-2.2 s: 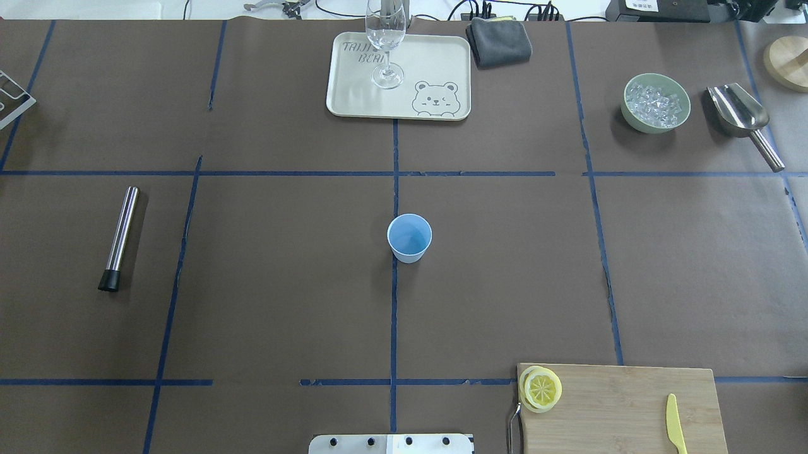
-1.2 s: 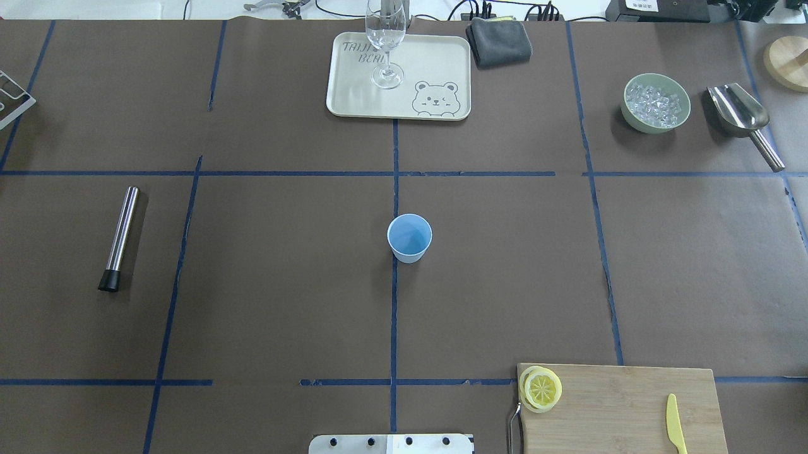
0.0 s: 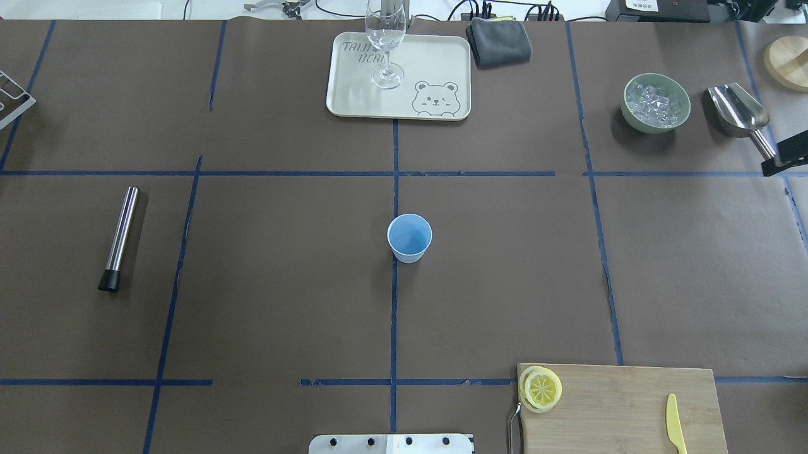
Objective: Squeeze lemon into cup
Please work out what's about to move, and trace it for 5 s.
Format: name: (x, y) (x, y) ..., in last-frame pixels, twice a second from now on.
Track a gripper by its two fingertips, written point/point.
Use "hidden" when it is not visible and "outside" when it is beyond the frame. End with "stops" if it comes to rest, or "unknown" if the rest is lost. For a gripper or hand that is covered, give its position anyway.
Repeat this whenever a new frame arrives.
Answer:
robot's left gripper: outside outside outside outside/(0, 148) outside/(1, 148) outside/(2, 147) outside/(2, 147) outside/(3, 145) stops
robot's right gripper: (706, 190)/(759, 196) (619, 252)/(674, 257) (548, 332)/(601, 332) (525, 374)/(576, 369) (517, 391)/(568, 384) (517, 392)/(567, 385) (517, 393)/(565, 387) (522, 392)/(555, 387) (523, 390)/(553, 386) (532, 385)/(549, 383) (533, 377)/(551, 375)

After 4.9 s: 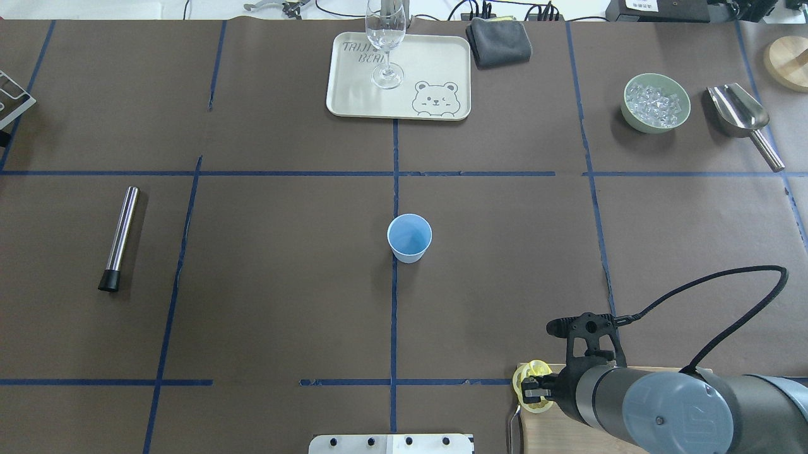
lemon slice: (534, 382) (531, 357) (527, 332) (514, 312) (440, 253) (405, 234) (407, 235) (407, 240) stops
robot's left gripper: outside/(6, 141) outside/(6, 140) outside/(6, 140) outside/(8, 137) outside/(10, 135) outside/(11, 134) outside/(11, 134) outside/(11, 134) outside/(21, 131) (48, 153)/(93, 161) (73, 186)/(118, 192)
robot's right gripper: (533, 379)/(551, 377) (531, 366)/(551, 364) (521, 339)/(541, 339) (476, 277)/(497, 279) (430, 245)/(451, 247) (394, 227)/(415, 230) (398, 227)/(420, 229) (392, 227)/(432, 231) (395, 210)/(446, 217) (479, 170)/(531, 172) (608, 143)/(658, 134)

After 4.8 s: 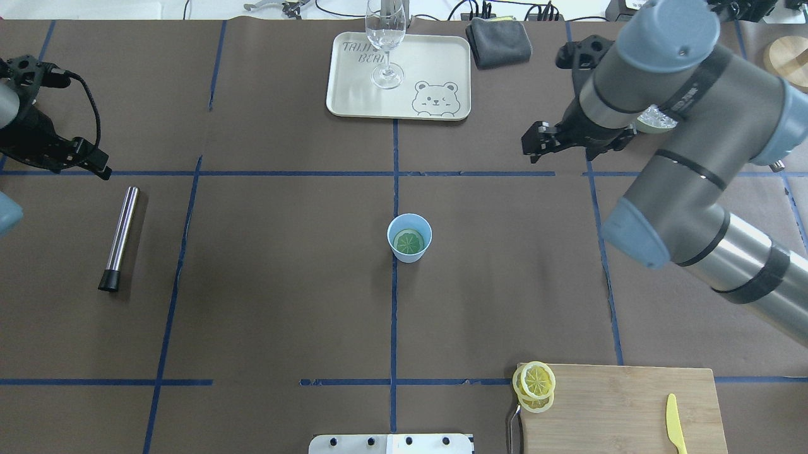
steel muddler with black tip: (120, 240) (120, 240) (120, 240) (120, 240) (120, 240) (120, 240) (118, 238) (121, 193) (125, 145) (155, 103) (228, 75)
robot's left gripper: (63, 170)/(108, 176) (84, 205)/(128, 210) (95, 223)/(139, 228) (102, 223)/(147, 227) (104, 224)/(146, 227) (107, 226)/(143, 229) (119, 228)/(133, 229) (113, 206)/(126, 207) (104, 143)/(120, 145) (148, 89)/(165, 92) (223, 57)/(240, 60)
robot's right gripper: (539, 157)/(590, 154) (679, 131)/(728, 120) (739, 128)/(785, 120) (745, 127)/(790, 120) (746, 125)/(791, 119) (746, 124)/(791, 118) (745, 124)/(791, 117) (748, 123)/(793, 116) (758, 120)/(804, 114) (767, 120)/outside (791, 128)/outside

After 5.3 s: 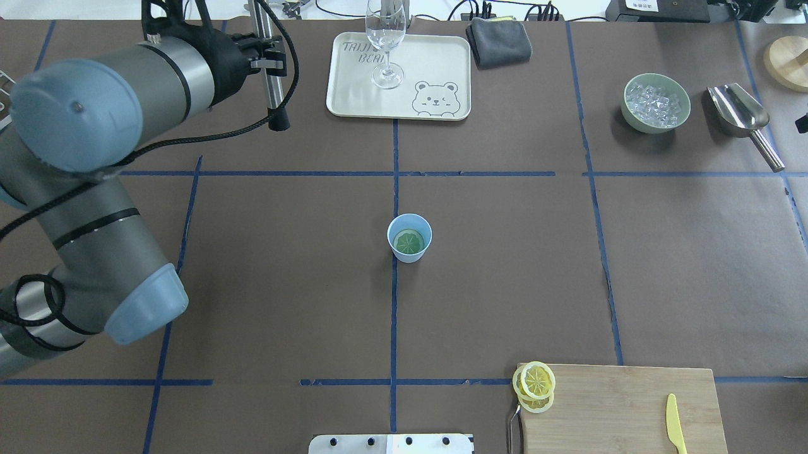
steel muddler with black tip: (270, 64) (305, 86) (340, 108) (367, 130) (383, 146) (394, 158) (402, 175) (408, 191) (411, 199) (410, 203) (409, 207)
robot's left gripper: (260, 40)/(278, 44) (305, 68)/(323, 70) (335, 94)/(352, 95) (362, 113)/(380, 115) (371, 135)/(389, 138) (386, 142)/(404, 146) (393, 162)/(410, 166) (403, 176)/(420, 181) (405, 182)/(422, 187) (403, 187)/(419, 191) (401, 191)/(417, 195)
robot's right gripper: (800, 127)/outside outside outside outside outside outside stops

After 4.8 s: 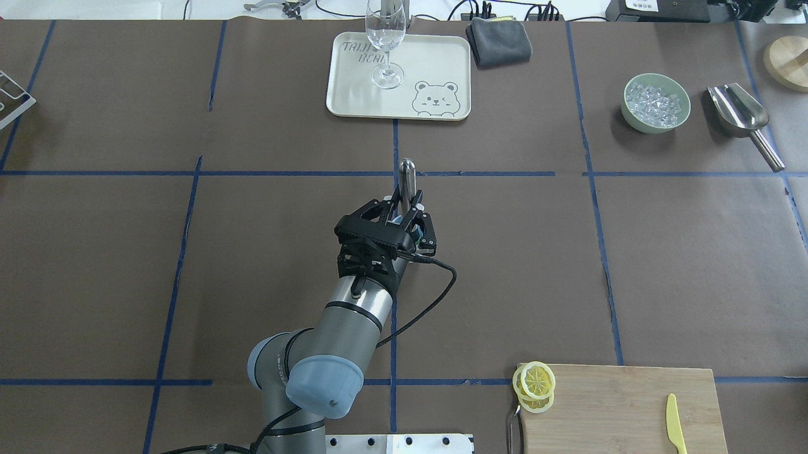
steel muddler with black tip: (409, 204) (408, 209) (408, 213) (416, 208) (424, 201) (405, 154) (330, 153) (255, 189) (188, 218) (145, 224) (103, 229)
robot's left gripper: (402, 188)/(418, 193) (400, 195)/(416, 199) (402, 198)/(418, 203) (415, 193)/(431, 198) (422, 176)/(440, 184) (409, 129)/(427, 140) (329, 135)/(345, 148) (240, 171)/(255, 183) (189, 203)/(203, 215) (144, 198)/(157, 208) (104, 211)/(119, 215)

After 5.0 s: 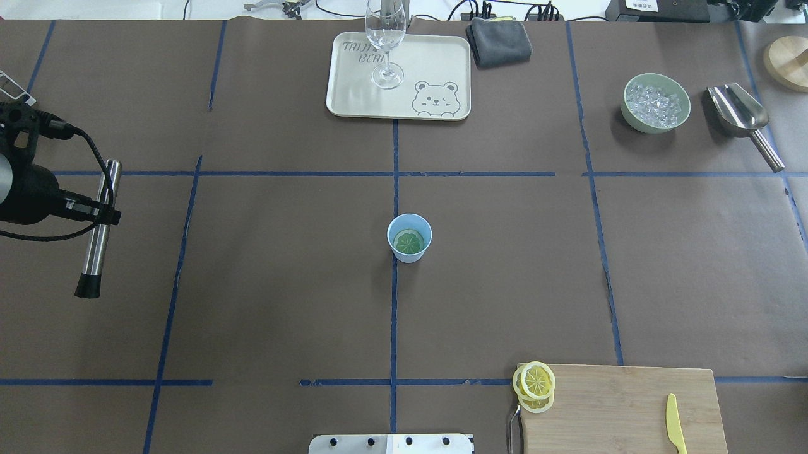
steel muddler with black tip: (100, 230) (89, 248) (98, 244) (116, 236) (123, 242) (128, 245) stops
robot's left gripper: (102, 214)/(117, 218) (80, 241)/(96, 243) (102, 230)/(118, 231) (115, 225)/(130, 226) (123, 230)/(138, 232) (127, 234)/(141, 235) (110, 231)/(152, 234) (103, 206)/(152, 209) (65, 162)/(116, 165) outside/(27, 135) outside

